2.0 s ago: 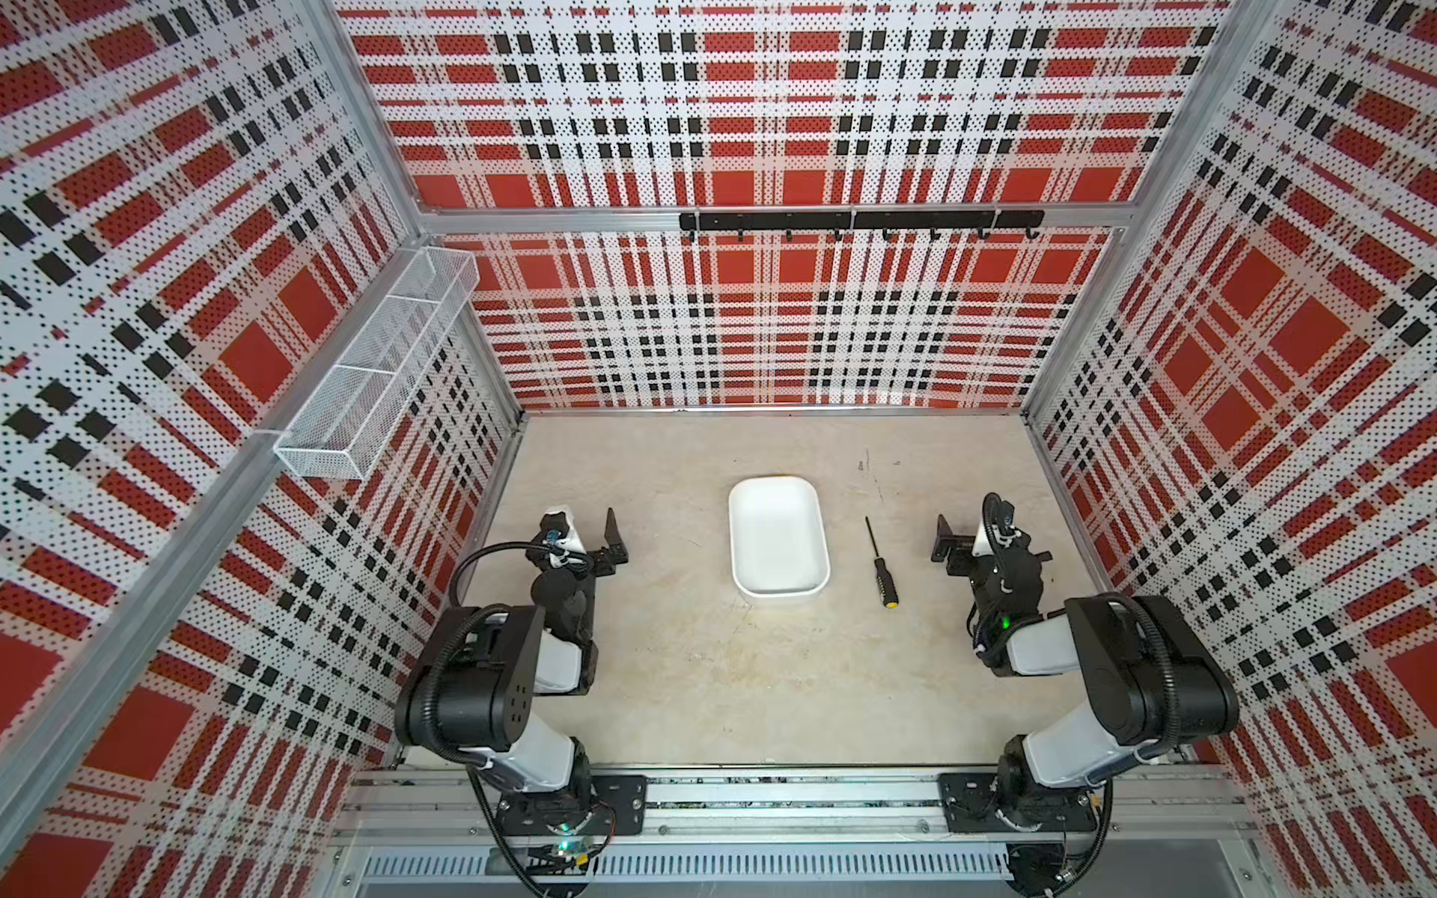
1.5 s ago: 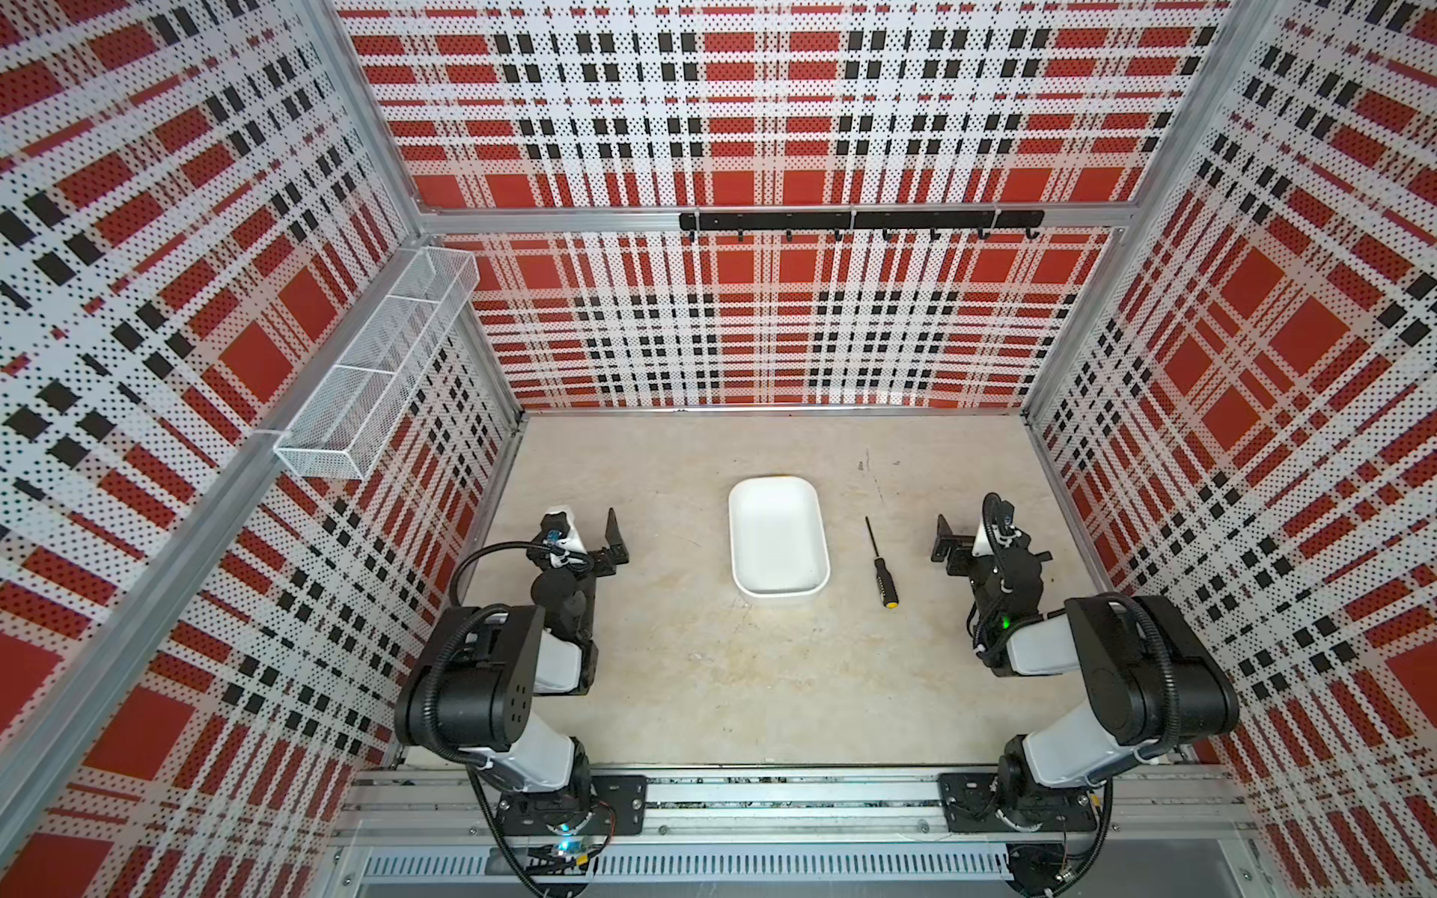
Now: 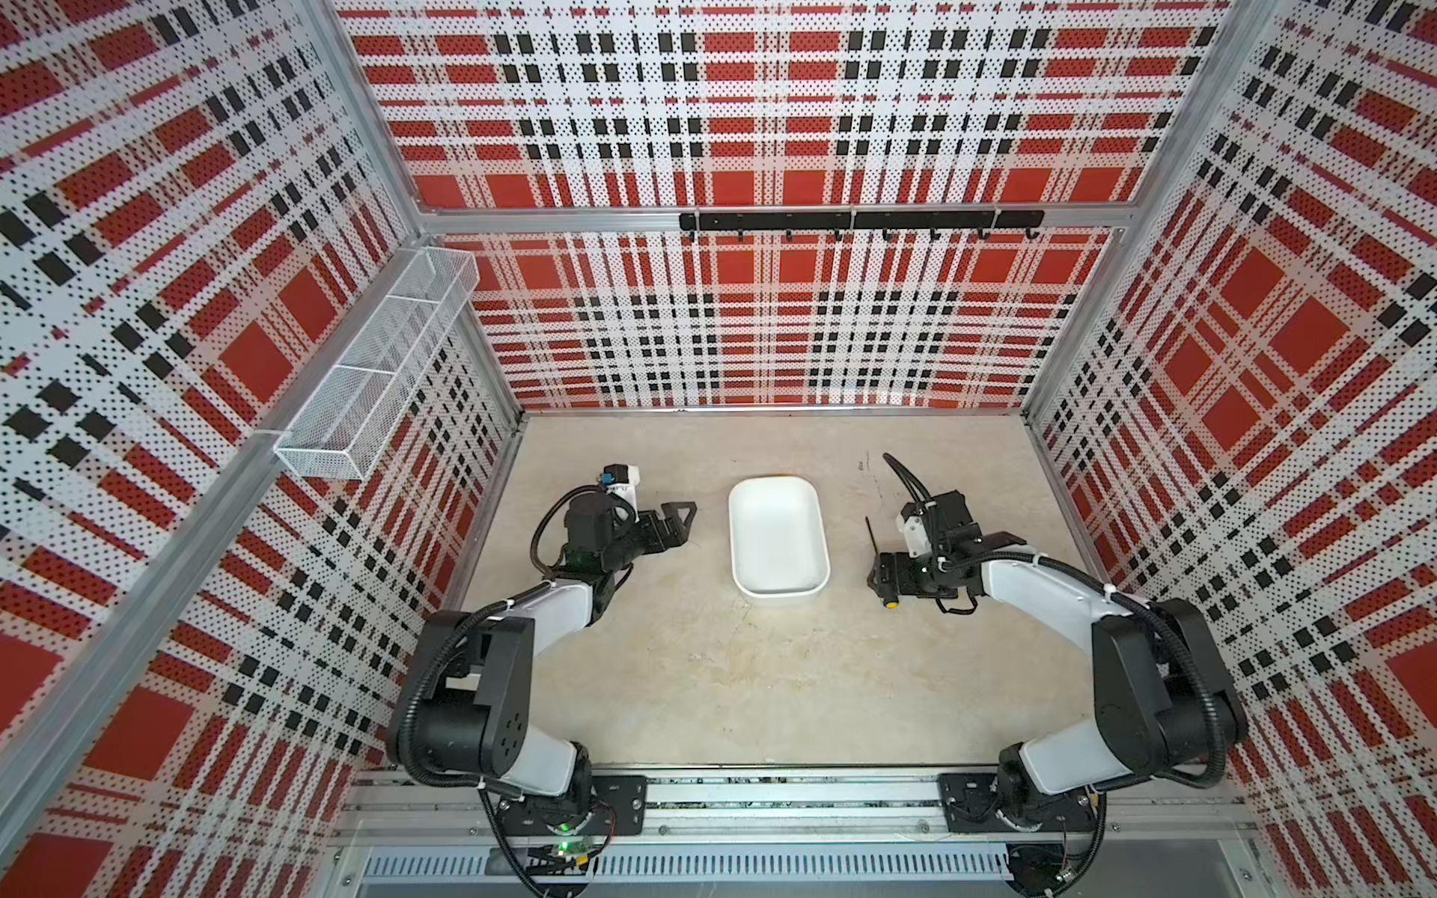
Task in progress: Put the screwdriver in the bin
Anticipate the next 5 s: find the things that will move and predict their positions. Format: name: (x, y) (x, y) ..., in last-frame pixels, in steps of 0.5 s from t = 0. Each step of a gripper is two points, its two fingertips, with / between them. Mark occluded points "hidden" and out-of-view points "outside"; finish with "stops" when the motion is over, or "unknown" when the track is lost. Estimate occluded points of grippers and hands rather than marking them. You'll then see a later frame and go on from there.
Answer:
black screwdriver with yellow cap: (880, 563) (880, 563) (880, 563) (882, 561) (873, 520) (808, 504) (777, 521) (777, 532) (780, 541) stops
right gripper: (869, 584)/(887, 566) (864, 588)/(894, 577) (874, 587)/(894, 580) (879, 582)/(894, 579) (864, 546)/(879, 542) (796, 531)/(812, 527) (766, 543)/(781, 541) (766, 555)/(782, 552) stops

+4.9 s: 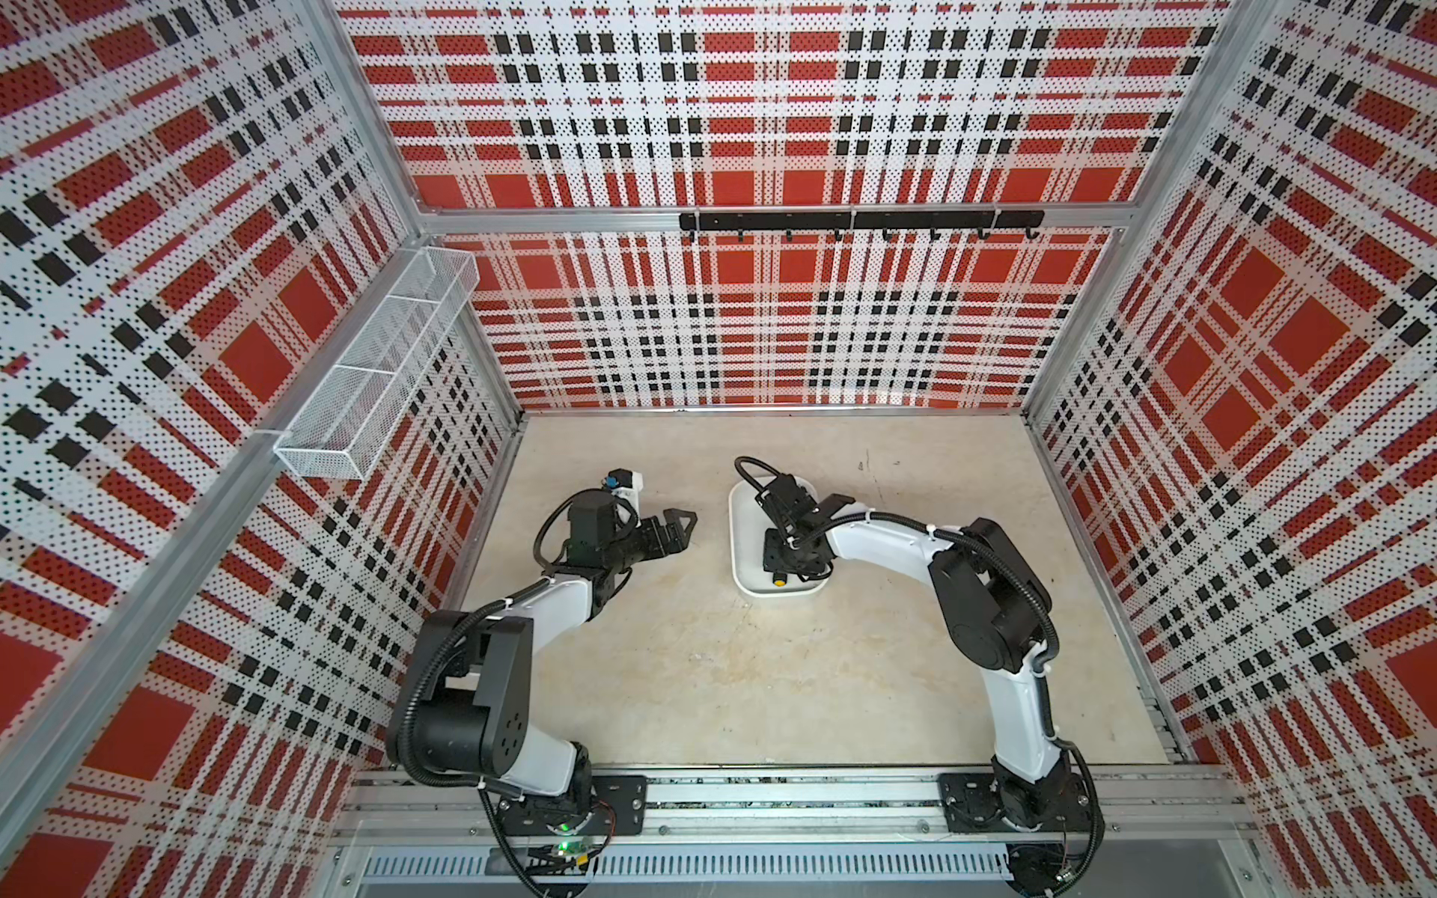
left gripper: (678, 510)/(698, 516) (676, 507)/(696, 514) (644, 501)/(667, 498) (559, 510)/(611, 507) (539, 534)/(590, 528) (543, 539)/(595, 532) (550, 534)/(602, 532) (561, 510)/(611, 507) stops
right gripper: (766, 566)/(790, 563) (775, 541)/(797, 534) (878, 498)/(909, 498) (941, 528)/(988, 528) (963, 557)/(1013, 555) (945, 530)/(995, 528) (954, 507)/(1004, 507) (941, 514)/(990, 512) stops

